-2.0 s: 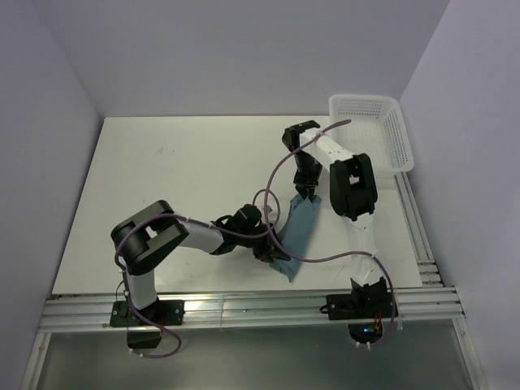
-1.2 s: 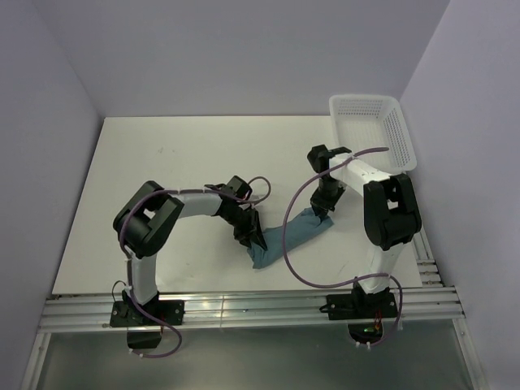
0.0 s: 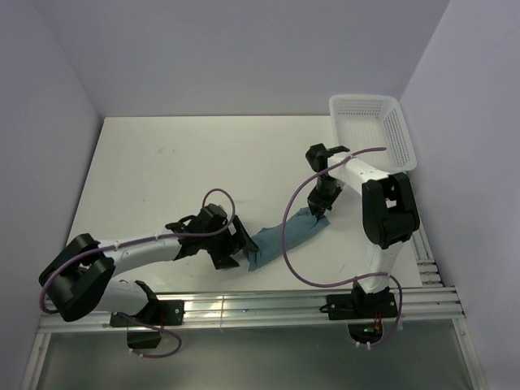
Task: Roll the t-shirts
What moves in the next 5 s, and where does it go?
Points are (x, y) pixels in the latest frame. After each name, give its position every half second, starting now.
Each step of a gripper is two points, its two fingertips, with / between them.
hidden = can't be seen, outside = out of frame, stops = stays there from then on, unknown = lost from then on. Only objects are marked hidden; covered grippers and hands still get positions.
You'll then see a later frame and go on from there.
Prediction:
rolled blue t-shirt: (287, 238) (287, 237) (287, 237) (286, 237) (281, 231) (273, 221) (268, 216) (266, 214) stops
robot's left gripper: (238, 263)/(257, 248) (243, 262)/(260, 246) (247, 269)/(262, 252) (255, 266)/(263, 254) (247, 242)/(247, 242) (234, 227)/(234, 227) (231, 219)/(231, 219) (228, 213)/(228, 213) stops
robot's right gripper: (317, 218)/(317, 218) (315, 214)/(315, 214) (315, 214)/(315, 214) (314, 214)/(315, 214) (312, 216)/(312, 216) (300, 200)/(315, 209) (307, 192)/(320, 200) (298, 207)/(319, 218) (293, 213)/(311, 225) (295, 212)/(308, 224) (301, 213)/(301, 213)

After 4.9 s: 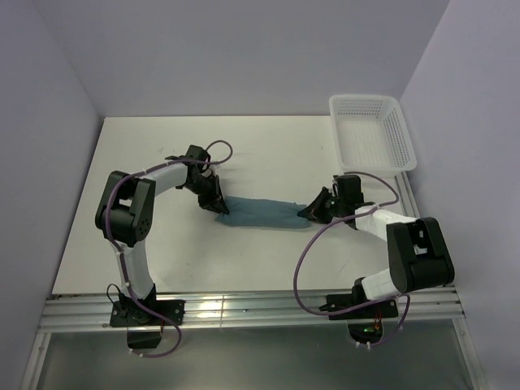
rolled blue t-shirt: (264, 213) (273, 190) (286, 158) (303, 141) (324, 135) (326, 142) (298, 158) (300, 164) (296, 177) (286, 167) (281, 174)
white plastic basket: (372, 135) (372, 135) (372, 135) (372, 134) (372, 133) (361, 138) (321, 163) (307, 170) (302, 174) stops
robot's left gripper: (227, 213)/(227, 213) (231, 198)/(231, 198) (245, 158)/(245, 158) (282, 122)/(282, 122) (304, 129)/(304, 129) (318, 137)/(318, 137) (294, 143)/(294, 143) (283, 143)/(283, 143) (288, 156)/(288, 156) (285, 140)/(285, 140) (288, 148)/(288, 148)
robot's right gripper: (301, 214)/(301, 214) (306, 197)/(306, 197) (318, 170)/(318, 170) (344, 145)/(344, 145) (356, 153)/(356, 153) (341, 160)/(341, 160) (301, 187)/(301, 187) (323, 183)/(323, 183) (307, 204)/(307, 204) (283, 191)/(283, 191) (273, 197)/(273, 197)

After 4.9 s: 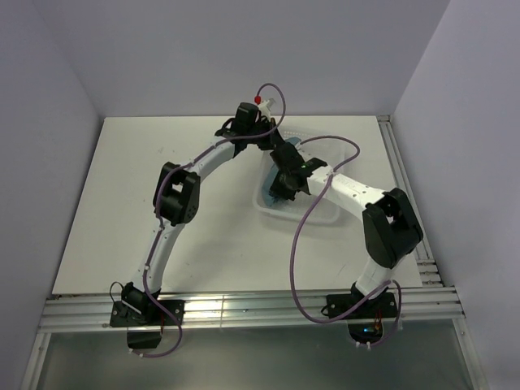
rolled blue t-shirt: (281, 173) (282, 176) (288, 184) (285, 179) (278, 180) (284, 184) (287, 193) (290, 197) (293, 196) stops
white plastic basket: (300, 175) (297, 173) (295, 179) (286, 175) (282, 167) (285, 168) (289, 174) (292, 179) stops
robot's left gripper: (288, 148)/(288, 148) (282, 149)/(282, 149) (255, 168)/(255, 168) (257, 196)/(257, 196) (243, 184)/(243, 184) (254, 195)/(254, 195) (255, 203)/(255, 203) (256, 211)/(259, 211) (253, 210)/(262, 209) (251, 207)/(262, 205) (252, 198)/(264, 196)
robot's right gripper: (273, 196)/(273, 196) (280, 206)/(280, 206) (319, 202)/(319, 202) (320, 172)/(320, 172) (313, 172)/(313, 172) (317, 174)/(317, 174) (321, 183)/(321, 183) (323, 185)/(323, 185) (323, 181)/(328, 184) (324, 177)/(336, 183) (333, 175)/(340, 178)

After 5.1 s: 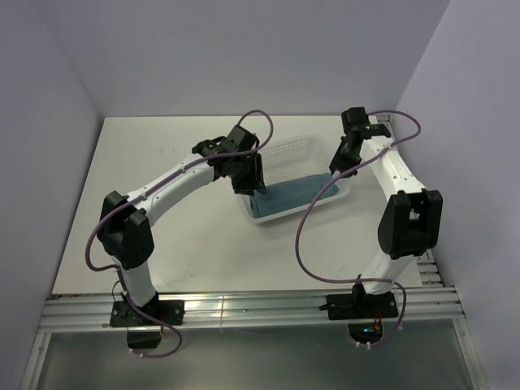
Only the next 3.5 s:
rolled blue t-shirt: (294, 196) (294, 196) (294, 196) (294, 196) (293, 196) (299, 181) (304, 165) (308, 155)
white plastic basket: (294, 179) (294, 179) (294, 179) (293, 179) (292, 179) (297, 165) (303, 151) (307, 142)
robot's left gripper: (255, 195)/(266, 193) (261, 202)/(266, 201) (258, 203)/(265, 202) (238, 183)/(262, 177) (229, 196)/(244, 191) (250, 155)/(257, 152) (225, 139)/(248, 129) (179, 172)/(203, 159)
robot's right gripper: (334, 174)/(339, 177) (330, 183)/(331, 184) (328, 183)/(333, 185) (328, 164)/(345, 171) (339, 192)/(350, 199) (347, 171)/(351, 176) (350, 128)/(368, 148) (344, 167)/(362, 185)

